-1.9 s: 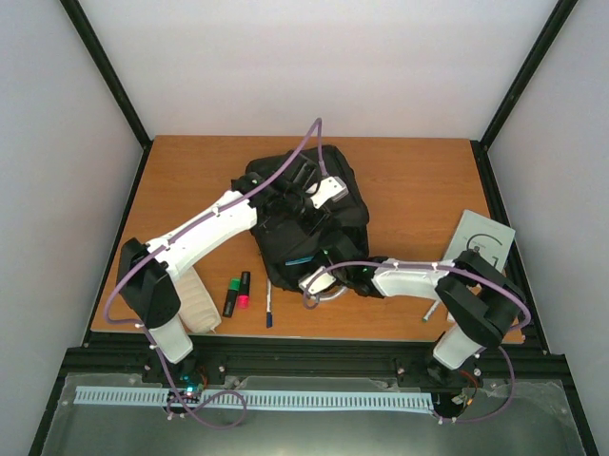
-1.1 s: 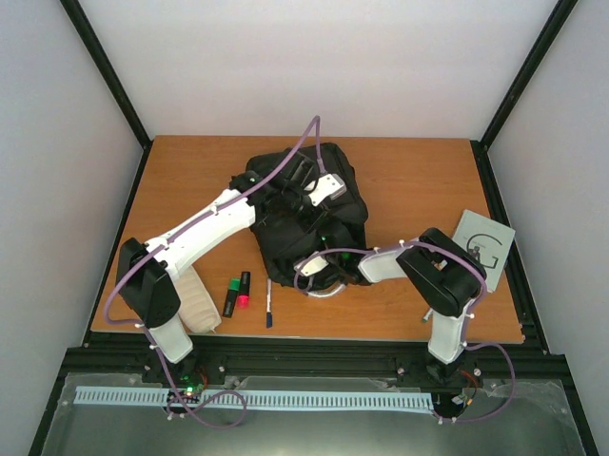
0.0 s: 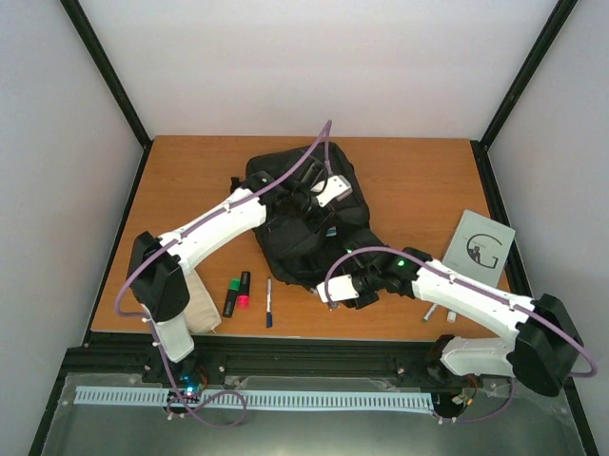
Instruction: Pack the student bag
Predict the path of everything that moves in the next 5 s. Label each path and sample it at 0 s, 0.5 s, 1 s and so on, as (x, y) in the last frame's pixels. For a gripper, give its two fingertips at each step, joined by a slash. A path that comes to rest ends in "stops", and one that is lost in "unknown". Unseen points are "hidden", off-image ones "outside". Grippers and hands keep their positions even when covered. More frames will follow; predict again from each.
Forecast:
pale grey-green book: (478, 250) (478, 250) (478, 250) (478, 250) (478, 250) (478, 250) (478, 250) (477, 251) (462, 254) (435, 260) (421, 265)
silver and white pen: (436, 303) (436, 303) (436, 303) (436, 303) (436, 303) (436, 303) (436, 303) (436, 303) (434, 307) (431, 313) (427, 320)
left gripper: (325, 226)/(323, 229) (332, 234)/(327, 240) (338, 241)/(331, 252) (326, 221)/(319, 237) (314, 206)/(310, 227) (321, 219)/(317, 240) (330, 236)/(325, 254) (335, 243)/(329, 262) (337, 248)/(332, 266) (338, 248)/(334, 268) (353, 261)/(348, 275)
right gripper: (339, 290)/(343, 287) (357, 266)/(369, 277) (375, 242)/(395, 267) (402, 210)/(412, 236) (445, 216)/(446, 241) (476, 225)/(474, 248) (490, 229)/(488, 248) (486, 235)/(485, 246) (468, 240)/(468, 247) (440, 245)/(441, 252) (426, 249)/(428, 255)

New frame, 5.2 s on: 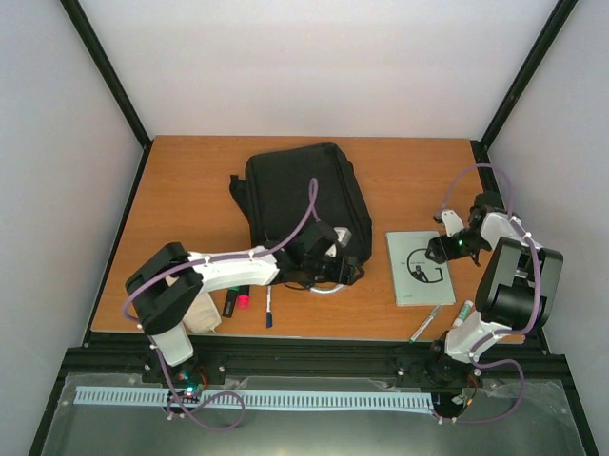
left gripper: (364, 270)/(358, 280) (380, 270)/(376, 278) (394, 270)/(393, 276) (405, 263)/(403, 270) (413, 253)/(410, 260) (419, 239)/(414, 246) (406, 247)/(402, 253) (391, 263)/(387, 269) (400, 261)/(396, 266) (408, 257)/(403, 263) (411, 253)/(406, 259)
right gripper: (426, 251)/(428, 256) (443, 254)/(444, 260) (456, 256)/(456, 262) (444, 256)/(444, 261) (434, 255)/(436, 260) (428, 253)/(429, 258) (423, 251)/(425, 255) (422, 249)/(424, 254) (426, 246)/(428, 250) (430, 243)/(431, 247) (434, 242)/(434, 246)

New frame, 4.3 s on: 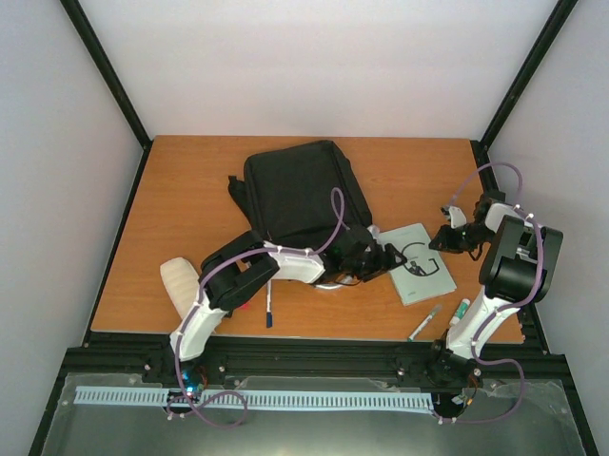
black backpack: (305, 211) (305, 210) (305, 209) (305, 208) (304, 208) (300, 208) (296, 209) stops
pale grey-green book: (415, 264) (418, 262) (422, 261) (425, 259) (422, 260) (402, 265) (383, 270) (369, 273) (370, 271) (372, 269) (352, 230)
left gripper: (406, 258)/(402, 264) (409, 255)/(405, 260) (413, 251)/(408, 257) (415, 248)/(411, 254) (412, 249)/(408, 255) (393, 255)/(389, 261) (374, 261)/(370, 266) (359, 265)/(356, 271) (362, 267)/(359, 272) (365, 269)/(361, 273) (344, 234)/(341, 238)
right gripper: (429, 244)/(430, 248) (432, 242)/(433, 246) (435, 241)/(436, 244) (438, 239)/(439, 243) (436, 240)/(437, 244) (419, 248)/(420, 252) (402, 255)/(403, 259) (388, 261)/(390, 265) (386, 258)/(390, 263) (384, 255)/(390, 262) (396, 230)/(415, 247)

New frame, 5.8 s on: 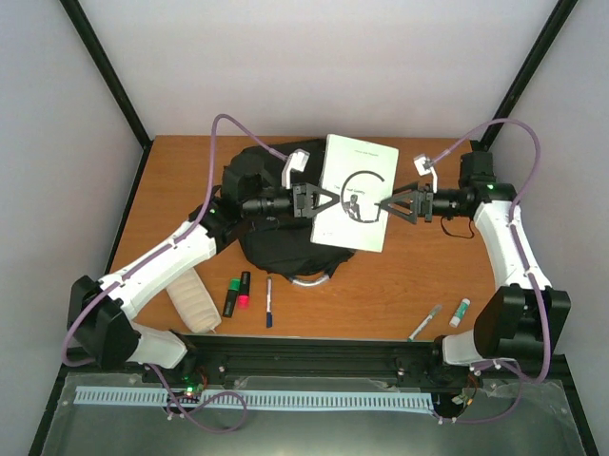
pale grey-green book: (355, 194) (356, 183) (355, 189) (355, 192) (356, 195) (360, 197) (368, 191) (380, 205) (387, 214) stops
left gripper: (340, 198)/(337, 202) (342, 189)/(339, 194) (343, 189)/(340, 194) (345, 190)/(342, 195) (347, 195)/(344, 199) (346, 198)/(343, 202) (342, 198)/(340, 202) (321, 237)/(316, 241) (304, 265)/(297, 269) (300, 270)/(293, 273) (299, 264)/(296, 266)
right gripper: (379, 203)/(384, 208) (377, 206)/(382, 210) (377, 205)/(381, 209) (377, 205)/(381, 209) (377, 209)/(381, 212) (377, 210)/(381, 214) (384, 204)/(388, 208) (393, 218)/(397, 222) (399, 228)/(402, 232) stops

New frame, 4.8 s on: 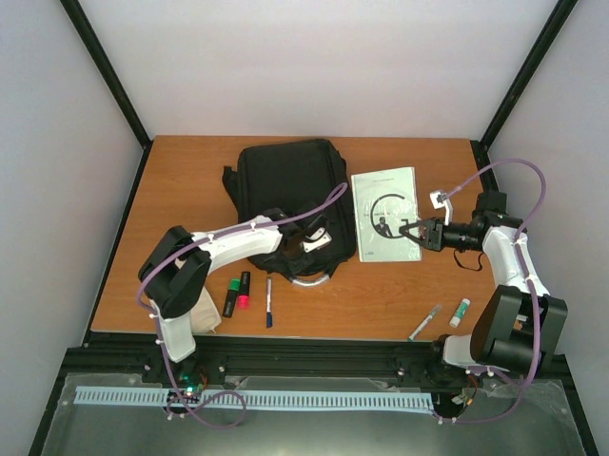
black backpack: (293, 209) (297, 202) (298, 200) (301, 199) (306, 197) (310, 199) stops
pale grey-green book: (385, 215) (392, 202) (383, 224) (369, 251) (360, 263) (350, 261) (336, 249) (331, 248) stops
left gripper: (298, 271)/(294, 273) (303, 252)/(300, 254) (304, 241)/(302, 242) (310, 231)/(307, 233) (316, 222)/(314, 224) (318, 219)/(315, 221) stops
right gripper: (399, 229)/(402, 233) (402, 215)/(406, 219) (394, 230)/(398, 233) (379, 257)/(383, 261) (370, 269)/(374, 273) (361, 264)/(365, 267) (348, 250)/(352, 253) (344, 246)/(350, 250) (349, 246)/(360, 252) (356, 272)/(362, 277) (347, 281)/(351, 284)

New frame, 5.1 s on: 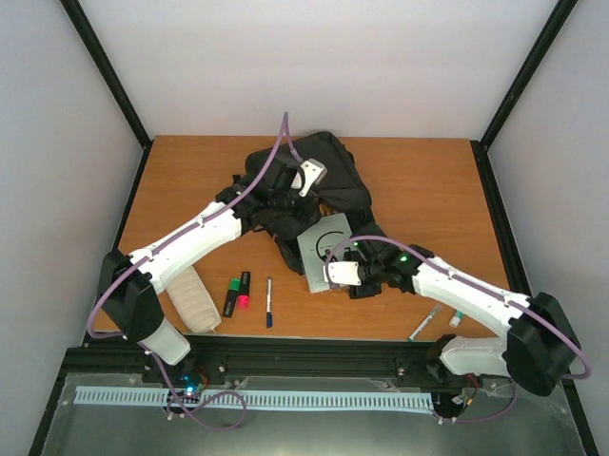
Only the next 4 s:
pale grey-green book: (330, 252) (327, 247) (321, 232) (318, 223) (316, 219) (315, 216) hidden hidden hidden
left gripper: (314, 218)/(311, 219) (313, 218)/(310, 219) (310, 218)/(308, 219) (308, 218)/(305, 220) (307, 218)/(304, 220) (307, 220)/(304, 221) (310, 245)/(304, 250) (302, 231)/(297, 246) (276, 203)/(276, 220)
right gripper: (343, 282)/(346, 284) (328, 276)/(332, 278) (314, 260)/(317, 262) (308, 250)/(312, 251) (309, 244)/(313, 245) (318, 245)/(321, 247) (342, 276)/(347, 279) (365, 262)/(372, 271) (370, 223)/(376, 237)

